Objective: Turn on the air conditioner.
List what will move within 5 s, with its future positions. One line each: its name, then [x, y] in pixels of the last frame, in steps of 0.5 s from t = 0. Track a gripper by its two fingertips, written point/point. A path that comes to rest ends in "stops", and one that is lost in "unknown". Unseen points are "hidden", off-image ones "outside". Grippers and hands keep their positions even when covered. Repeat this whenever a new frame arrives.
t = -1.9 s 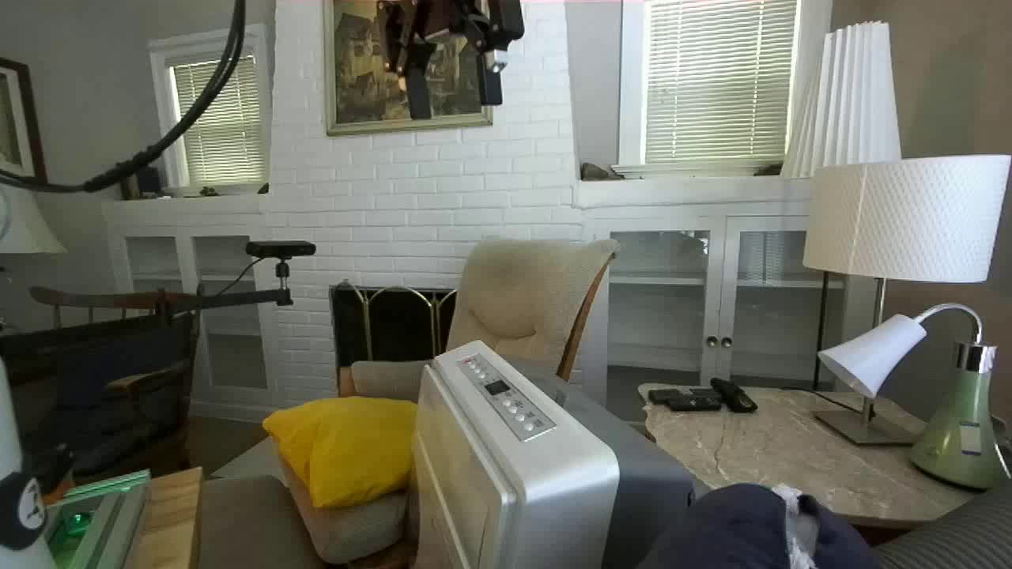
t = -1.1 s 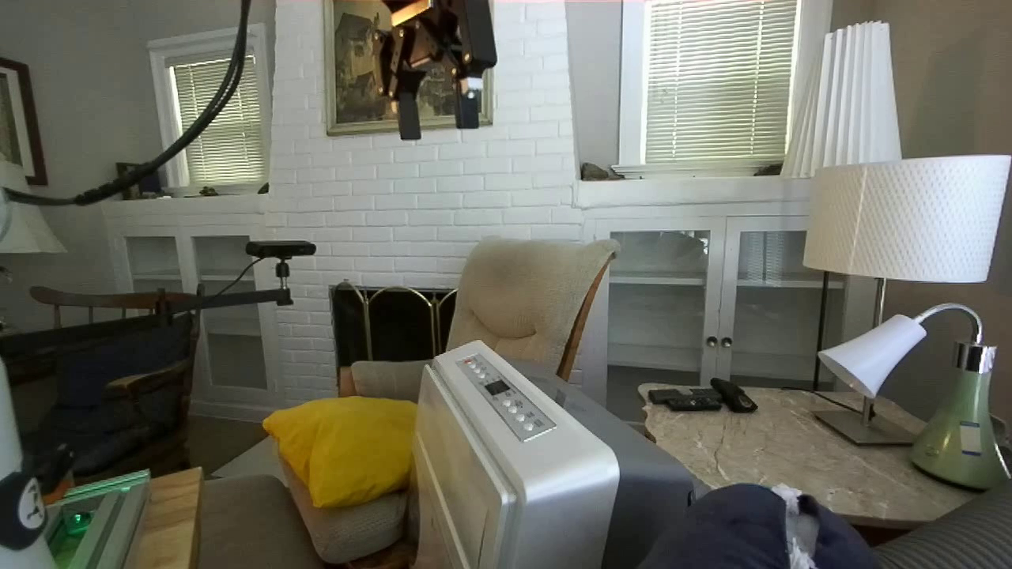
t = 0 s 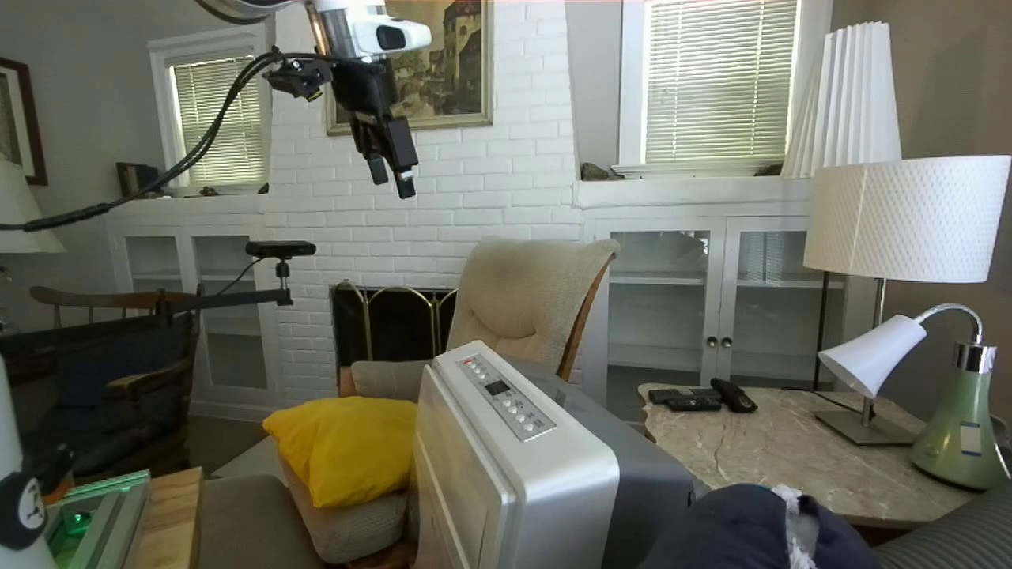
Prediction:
gripper: [408, 196]/[384, 184] [420, 221]/[397, 212] [427, 240]/[404, 232] [421, 253]/[400, 243] [415, 276]/[401, 268] [436, 289]/[432, 287] [451, 306]/[451, 306] [456, 324]/[456, 324] [460, 337]/[460, 337] [463, 347]/[463, 347] [462, 351]/[462, 351]

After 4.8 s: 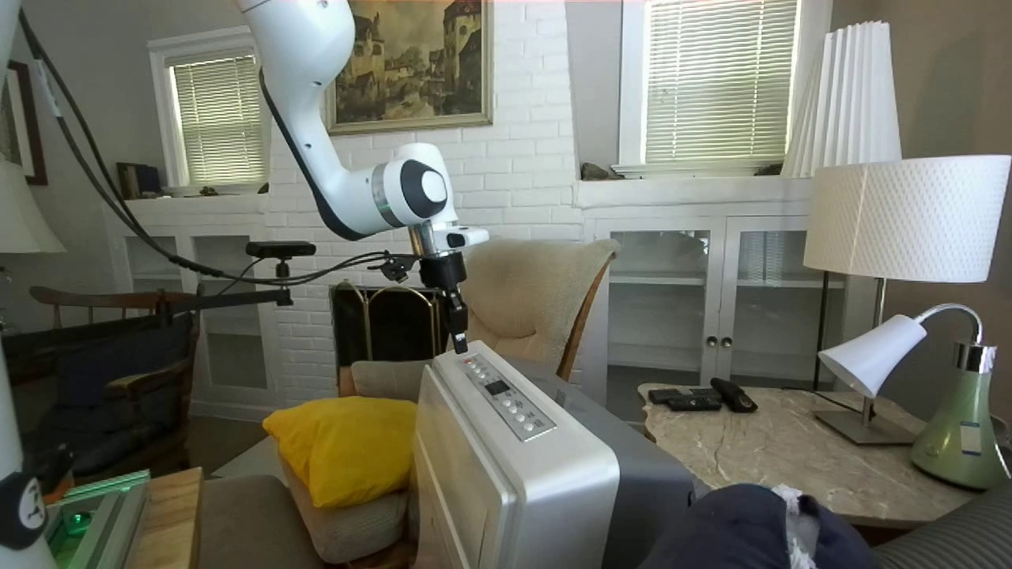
gripper: [462, 351]/[462, 351] [463, 353]/[463, 353] [464, 356]/[464, 356] [462, 360]/[462, 360] [464, 353]/[464, 353] [467, 321]/[466, 320] [468, 300]/[457, 299] [473, 288]/[456, 288] [472, 298]/[459, 298] [485, 317]/[474, 308] [501, 336]/[489, 323]

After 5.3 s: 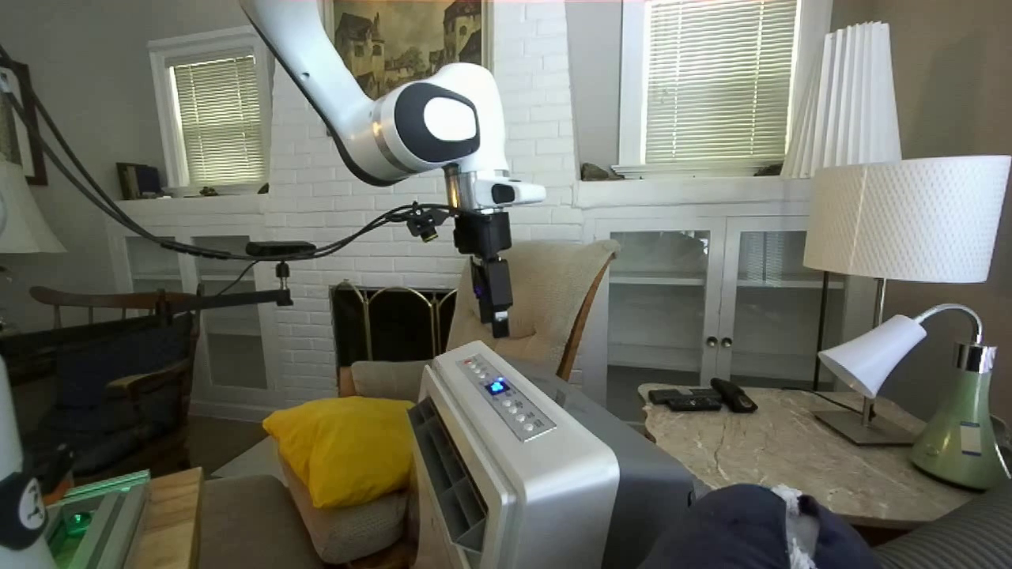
gripper: [501, 336]/[489, 323] [501, 341]/[489, 327] [504, 360]/[497, 350] [506, 373]/[506, 372] [508, 381]/[508, 380] [510, 385]/[509, 385] [503, 390]/[503, 390] [500, 391]/[500, 391] stops

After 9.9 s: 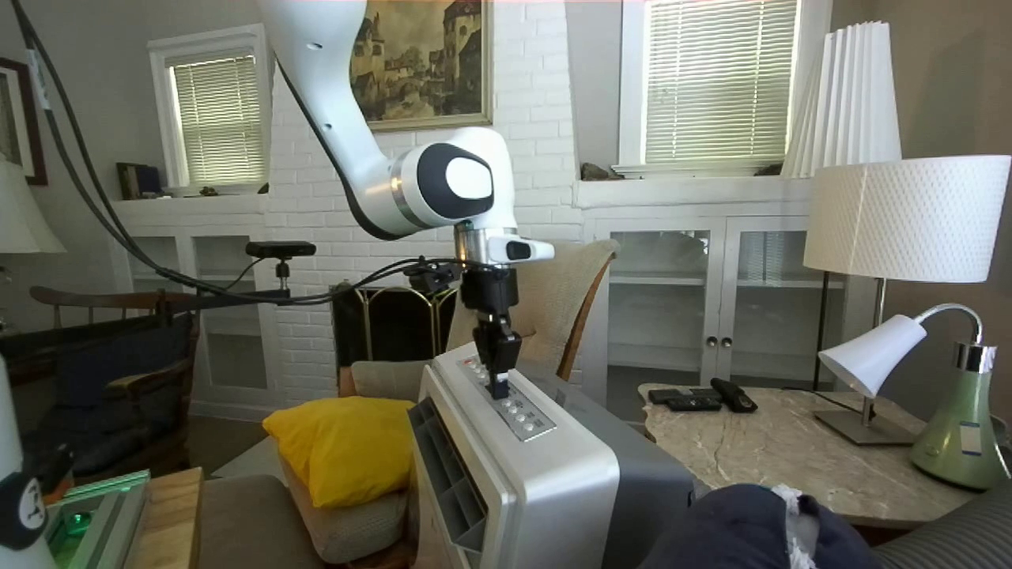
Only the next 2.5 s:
gripper: [500, 397]/[500, 397] [502, 394]/[502, 394] [500, 402]/[499, 402] [501, 398]/[501, 398] [504, 374]/[497, 371] [486, 338]/[471, 336]

